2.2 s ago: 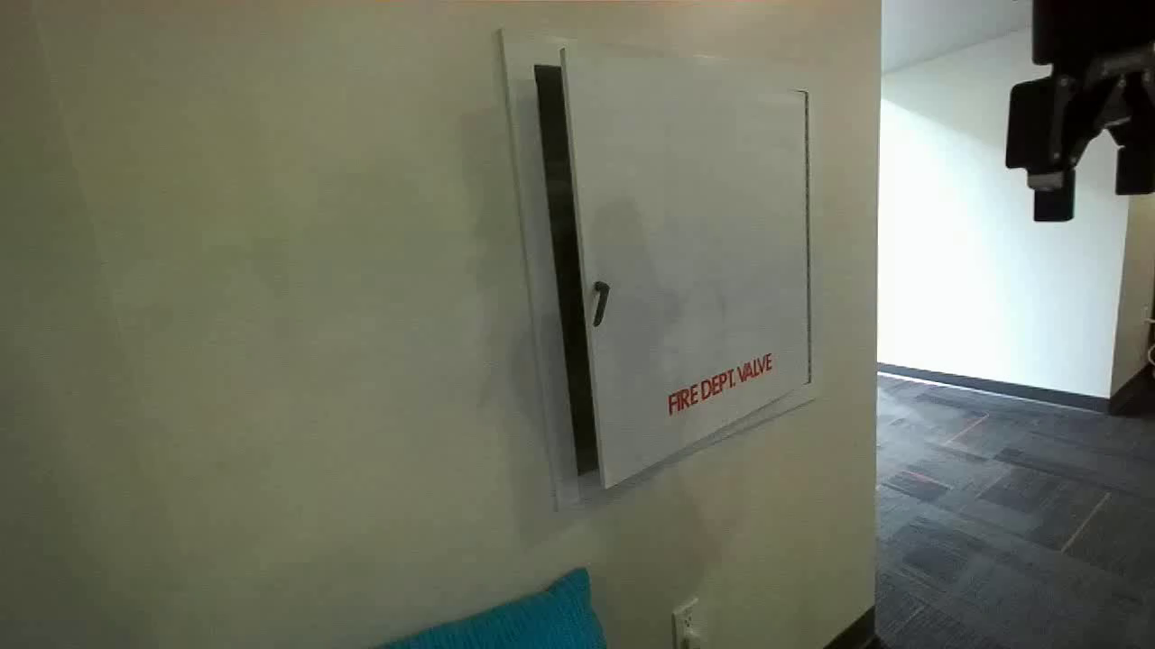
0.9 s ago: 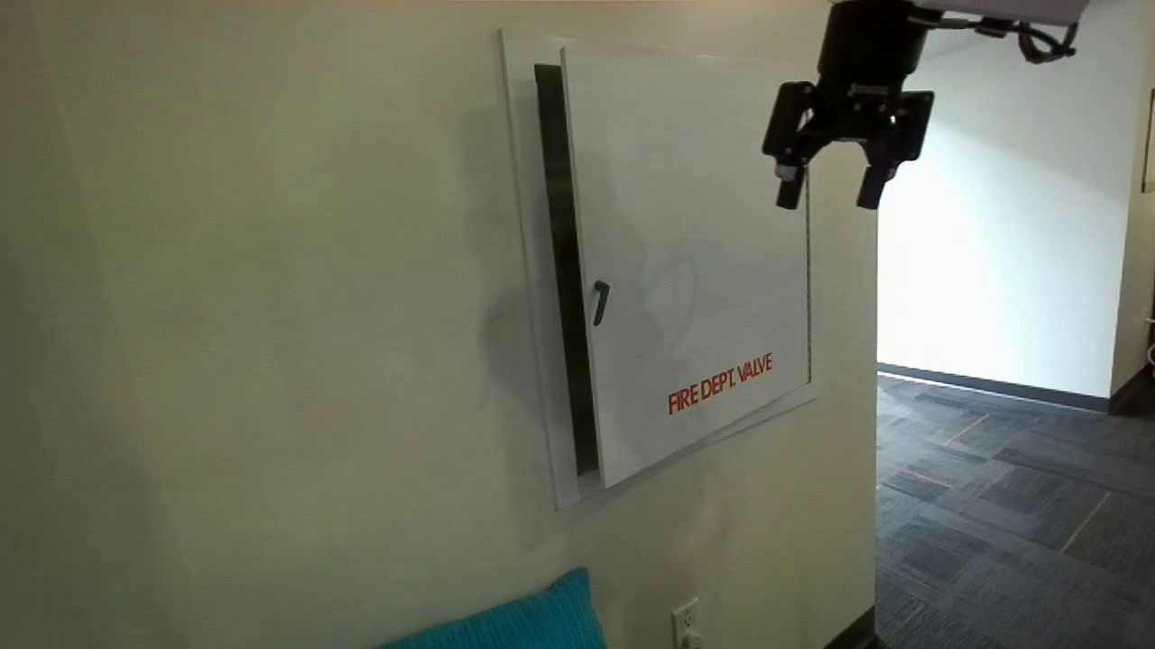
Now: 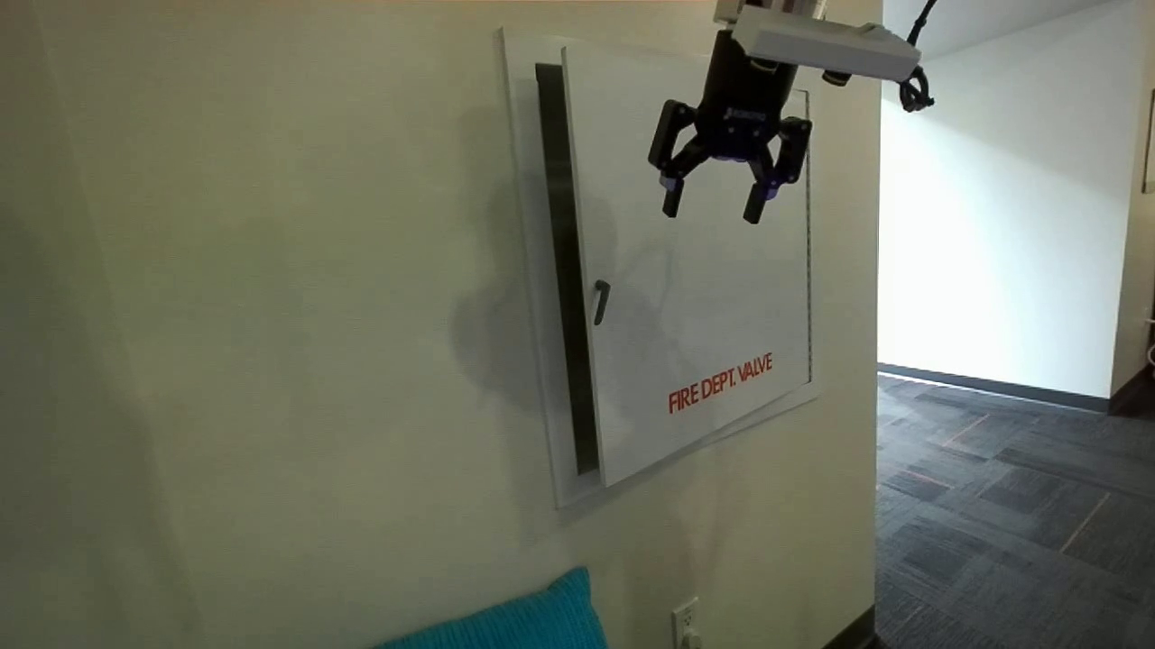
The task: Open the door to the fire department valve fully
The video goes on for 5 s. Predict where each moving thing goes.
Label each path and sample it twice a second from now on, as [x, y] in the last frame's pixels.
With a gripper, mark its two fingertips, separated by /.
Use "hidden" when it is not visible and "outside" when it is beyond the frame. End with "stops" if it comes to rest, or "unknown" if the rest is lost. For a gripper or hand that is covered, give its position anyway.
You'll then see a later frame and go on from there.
gripper: [744, 220]/[671, 213] [686, 251]/[622, 243] [658, 274]/[599, 266] [641, 279]/[584, 271] [630, 287]/[586, 280] [626, 291]/[601, 287] [615, 290]/[597, 287] [603, 288]/[596, 287] [608, 288]/[600, 287] [617, 288]/[610, 287] [630, 289]/[623, 287]

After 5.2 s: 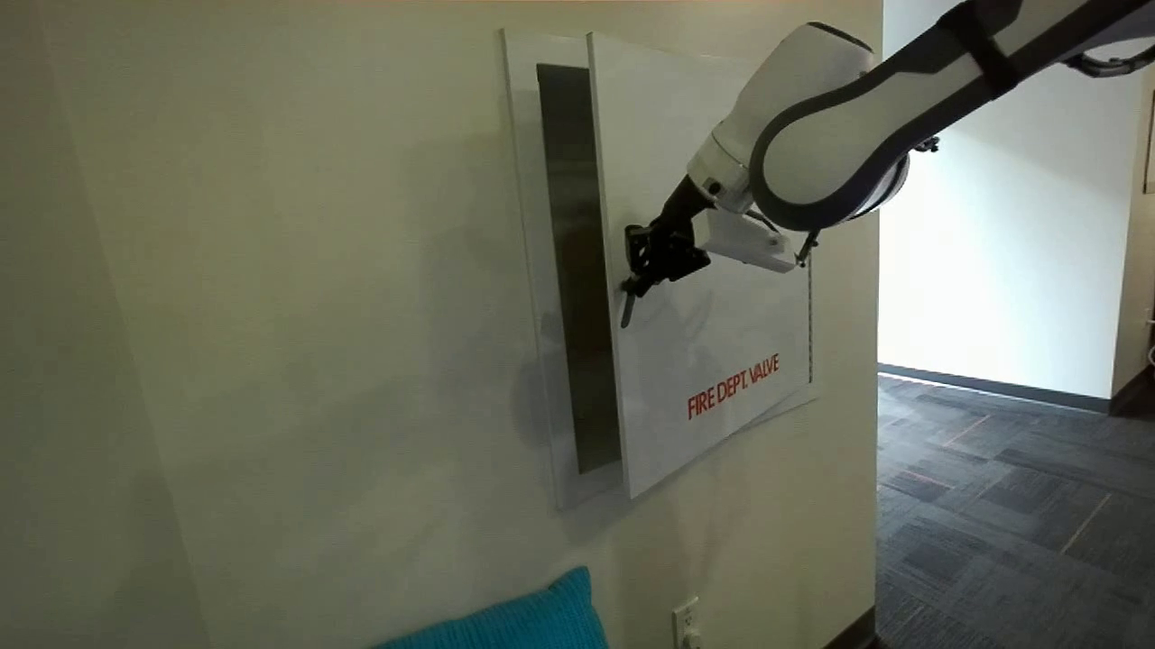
white fire valve cabinet door: [707, 247] [724, 247] [748, 247] [775, 247] [798, 247] [804, 247] [824, 247] [858, 247] [875, 247] stops
gripper: [638, 289]/[631, 288] [671, 290]/[664, 288] [718, 290]/[711, 288] [774, 291]/[767, 288] [826, 290]/[819, 286] [828, 290]/[821, 286] [864, 288]/[858, 285] [930, 285]/[924, 281] [987, 278]/[979, 275] [1120, 306]/[1071, 301] outside/[1153, 321]

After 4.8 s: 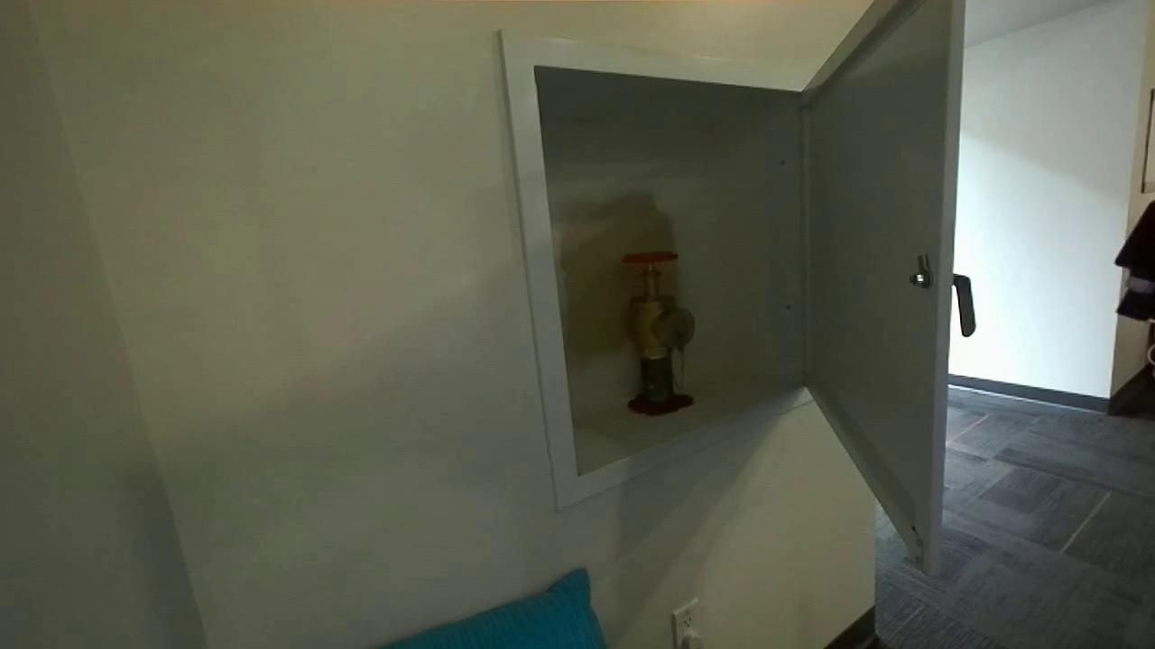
white fire valve cabinet door: [881, 247] [881, 247] [881, 247] [881, 247] [882, 247] [882, 247] [881, 247] [881, 247] [889, 247] [908, 247] [950, 247]
gripper: outside/[1129, 315] outside/[1122, 319] [1072, 278]/[994, 300] [936, 242]/[860, 285] [888, 241]/[817, 293] [892, 228]/[830, 281] [863, 221]/[843, 243] [862, 234]/[861, 235] [915, 238]/[914, 238] [962, 246]/[961, 246] [1035, 249]/[1035, 250]

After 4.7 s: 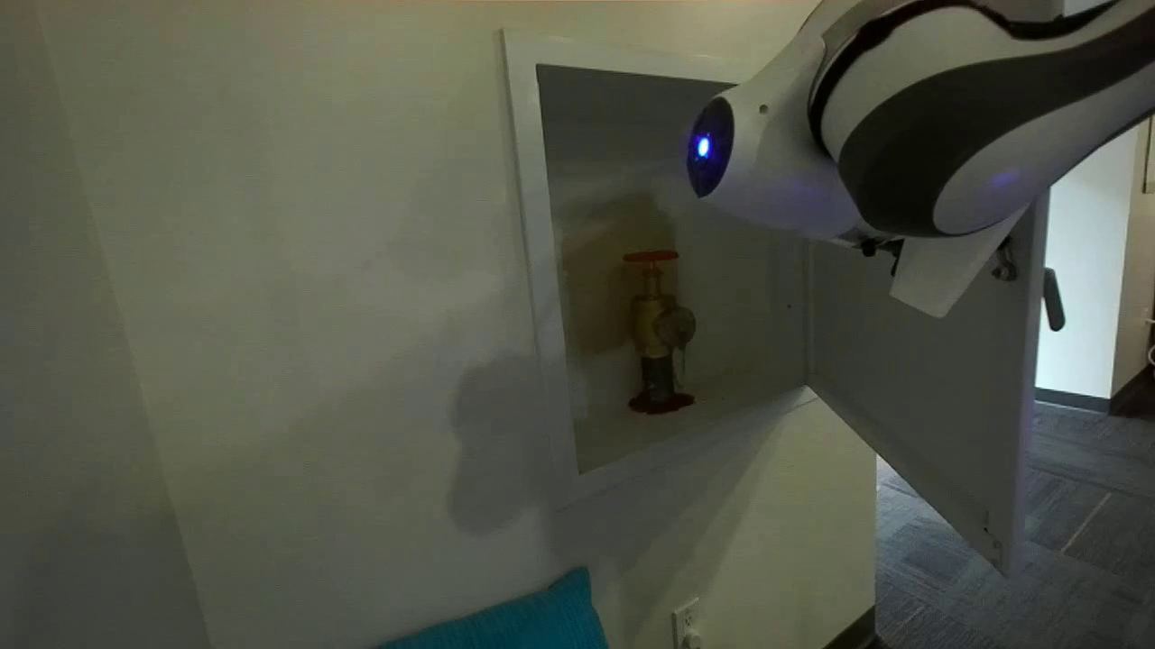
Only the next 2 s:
white fire valve cabinet door: [926, 247] [970, 247] [1011, 245] [1033, 244] [1036, 243]
gripper: [994, 245]/[993, 245] [1048, 273]/[1047, 273] [1101, 294]/[1100, 295] outside [1124, 293]/[1123, 293]

